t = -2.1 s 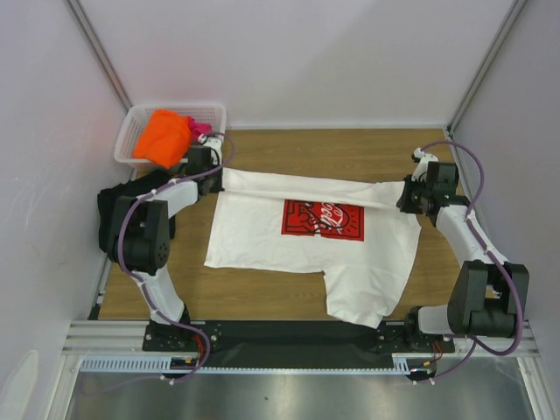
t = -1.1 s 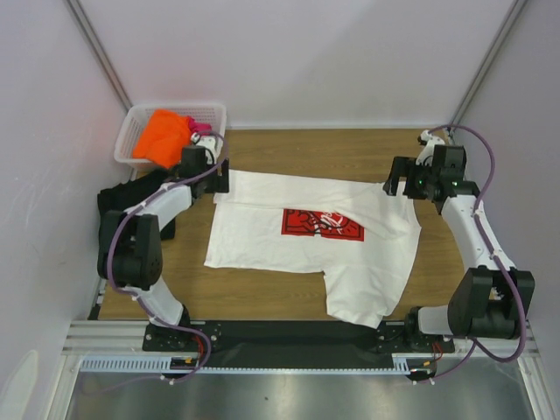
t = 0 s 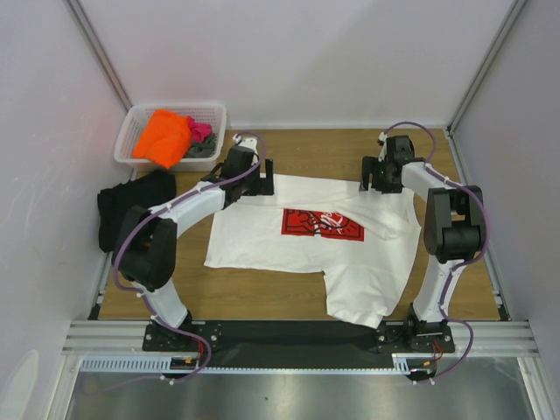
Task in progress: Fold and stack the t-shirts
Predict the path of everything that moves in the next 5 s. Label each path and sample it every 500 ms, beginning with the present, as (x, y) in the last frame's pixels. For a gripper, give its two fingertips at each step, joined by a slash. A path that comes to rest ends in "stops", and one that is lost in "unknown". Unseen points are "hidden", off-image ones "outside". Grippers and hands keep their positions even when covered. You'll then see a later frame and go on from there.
robot's left gripper: (246, 187)/(272, 187) (244, 187)/(271, 187) (243, 187)/(270, 187) (243, 187)/(270, 187) (242, 190)/(269, 190) (262, 199)/(289, 199) (289, 215)/(316, 216) (288, 217)/(315, 218) (290, 218)/(316, 220) stops
robot's right gripper: (361, 189)/(382, 191) (362, 195)/(374, 195) (366, 195)/(366, 195) (352, 209)/(352, 209) (327, 232)/(348, 232) (364, 220)/(386, 232) (373, 250)/(389, 265) (374, 246)/(385, 256) (375, 246)/(385, 255) (375, 251)/(381, 256) (381, 241)/(382, 243)

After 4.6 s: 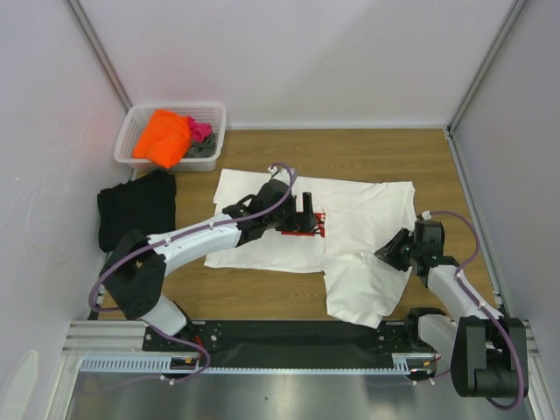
white t-shirt with red print: (320, 237) (320, 237) (320, 237) (320, 237) (320, 237) (320, 237) (320, 237) (320, 237) (322, 236) (328, 231) (331, 220)
robot's left gripper: (289, 220)/(315, 223) (289, 221)/(315, 223) (288, 224)/(314, 226) (286, 225)/(313, 227) (286, 225)/(313, 227) (286, 225)/(313, 227) (284, 225)/(311, 227) (258, 222)/(285, 217) (251, 201)/(277, 194) (251, 196)/(276, 190) (251, 184)/(274, 176)
robot's right gripper: (376, 252)/(380, 255) (382, 234)/(385, 237) (366, 251)/(382, 259) (370, 260)/(382, 267) (374, 262)/(378, 264) (372, 256)/(389, 265) (364, 239)/(381, 248) (368, 247)/(385, 256) (370, 201)/(387, 211) (372, 191)/(389, 200) (377, 181)/(392, 190)

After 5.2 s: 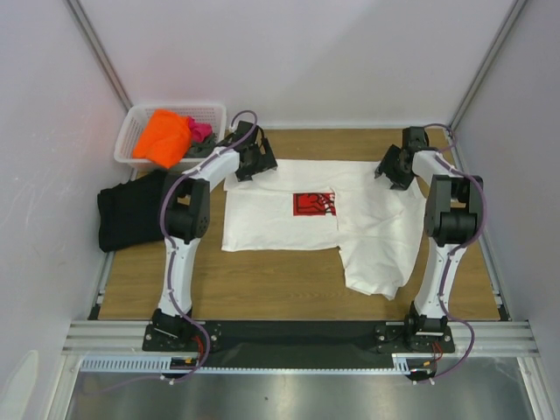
white t-shirt with red print: (331, 215) (331, 211) (332, 207) (333, 205) (333, 205) (333, 205) (333, 205) (333, 203) (331, 197) (328, 188) (325, 183)
robot's left gripper: (252, 179)/(274, 169) (253, 168)/(275, 160) (236, 157)/(262, 147) (229, 216)/(253, 203) (228, 225)/(251, 211) (226, 236)/(249, 220) (226, 243)/(246, 227) (235, 236)/(236, 235) (235, 225)/(235, 225) (234, 203)/(234, 203) (235, 193)/(235, 193)
robot's right gripper: (377, 178)/(392, 188) (375, 159)/(390, 169) (412, 159)/(430, 175) (408, 243)/(422, 263) (406, 256)/(415, 269) (409, 262)/(409, 262) (411, 260)/(411, 260) (415, 250)/(415, 250) (424, 215)/(424, 215) (422, 181)/(422, 181) (412, 162)/(412, 162)

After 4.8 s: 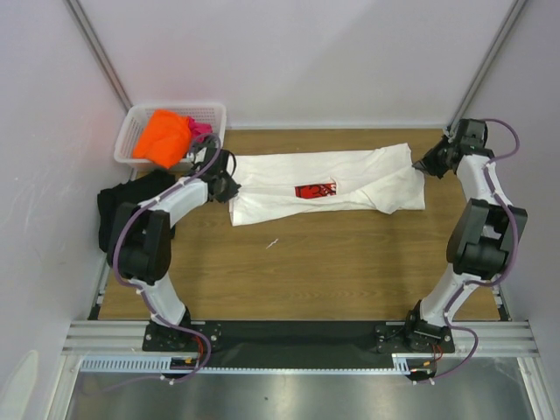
white t-shirt with red print: (325, 183) (325, 182) (325, 182) (325, 182) (325, 182) (326, 186) (330, 198) (329, 201) (327, 198) (325, 188) (324, 189)
robot's left gripper: (235, 194)/(235, 194) (236, 189)/(236, 189) (231, 212)/(240, 207) (235, 210)/(246, 204) (240, 202)/(240, 202) (233, 207)/(233, 207) (228, 228)/(228, 228) (225, 244)/(225, 244) (228, 225)/(228, 225) (231, 207)/(231, 207) (228, 190)/(228, 190)
robot's right gripper: (415, 166)/(415, 166) (409, 159)/(409, 159) (408, 161)/(408, 161) (406, 162)/(406, 162) (406, 165)/(406, 165) (417, 177)/(417, 177) (416, 222)/(416, 222) (422, 235)/(422, 235) (426, 206)/(426, 206) (421, 178)/(421, 178) (415, 167)/(415, 167)

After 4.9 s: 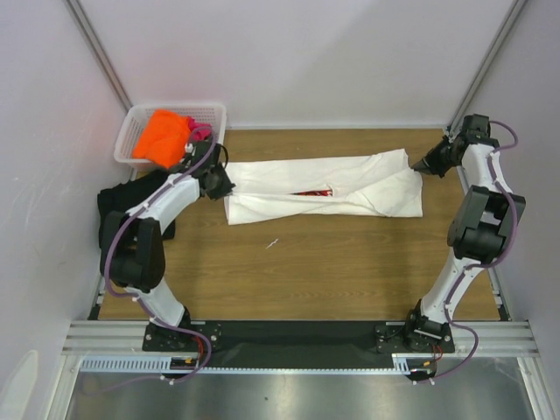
white t-shirt with red print: (325, 186) (321, 197) (318, 204) (317, 199) (316, 196) (315, 193) (314, 193) (313, 191) stops
robot's left gripper: (230, 192)/(230, 192) (221, 216)/(221, 216) (210, 246)/(210, 246) (213, 227)/(213, 227) (216, 210)/(216, 210) (217, 198)/(217, 198) (216, 199)/(216, 199) (213, 196)/(213, 196) (213, 182)/(213, 182) (215, 181)/(215, 181) (207, 179)/(225, 173)
robot's right gripper: (414, 168)/(414, 168) (412, 205)/(412, 205) (416, 241)/(416, 241) (421, 214)/(421, 214) (409, 188)/(409, 188) (403, 182)/(403, 182) (402, 181)/(402, 181) (401, 173)/(401, 173) (401, 168)/(401, 168) (399, 172)/(399, 172) (396, 146)/(410, 162)

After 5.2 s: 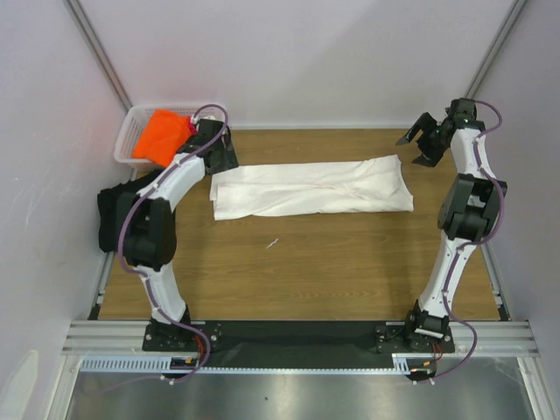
robot's left gripper: (211, 171)/(232, 165) (246, 175)/(270, 173) (255, 195)/(277, 195) (262, 200)/(283, 202) (238, 210)/(258, 212) (210, 224)/(229, 217) (213, 220)/(224, 214) (211, 212)/(211, 212) (194, 217)/(215, 210) (210, 178)/(228, 173) (211, 188)/(227, 184)
robot's right gripper: (397, 145)/(412, 161) (372, 175)/(387, 193) (367, 179)/(380, 193) (367, 187)/(380, 200) (368, 188)/(380, 201) (385, 194)/(398, 208) (403, 215)/(416, 230) (407, 218)/(418, 232) (407, 214)/(419, 228) (392, 184)/(405, 197) (390, 186)/(403, 199)

